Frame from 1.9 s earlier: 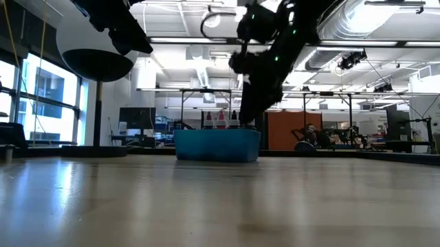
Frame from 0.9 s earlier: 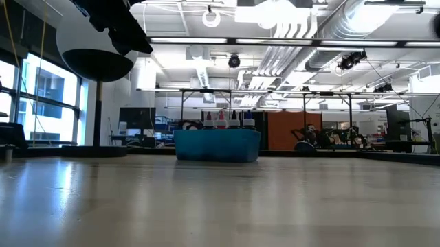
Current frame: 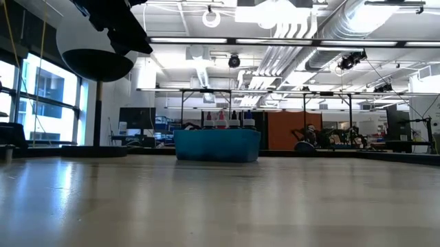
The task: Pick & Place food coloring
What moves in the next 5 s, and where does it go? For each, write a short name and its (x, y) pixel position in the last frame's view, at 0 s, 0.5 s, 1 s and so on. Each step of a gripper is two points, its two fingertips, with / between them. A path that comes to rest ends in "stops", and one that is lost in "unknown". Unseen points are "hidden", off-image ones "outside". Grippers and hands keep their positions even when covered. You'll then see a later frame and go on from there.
robot's left gripper: (151, 51)/(146, 39) (152, 51)/(147, 39) (151, 51)/(147, 39) (158, 47)/(154, 36) (155, 53)/(150, 43) (151, 60)/(145, 51) (125, 38)/(119, 26) (105, 39)/(98, 28) (107, 65)/(101, 58) (114, 73)/(109, 66) (114, 73)/(108, 66)
robot's right gripper: outside outside outside (229, 55)/(233, 55) (210, 115)/(213, 114) (208, 119)/(215, 118) (227, 12)/(230, 14) (303, 14)/(301, 20) (333, 43)/(328, 49) (335, 60)/(331, 64) (336, 65)/(332, 70)

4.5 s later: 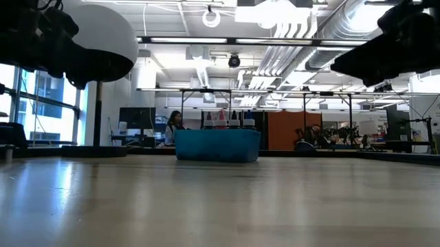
robot's right gripper: (335, 60)/(331, 64) (336, 65)/(332, 70) (337, 75)/(333, 78) (338, 80)/(334, 82) stops

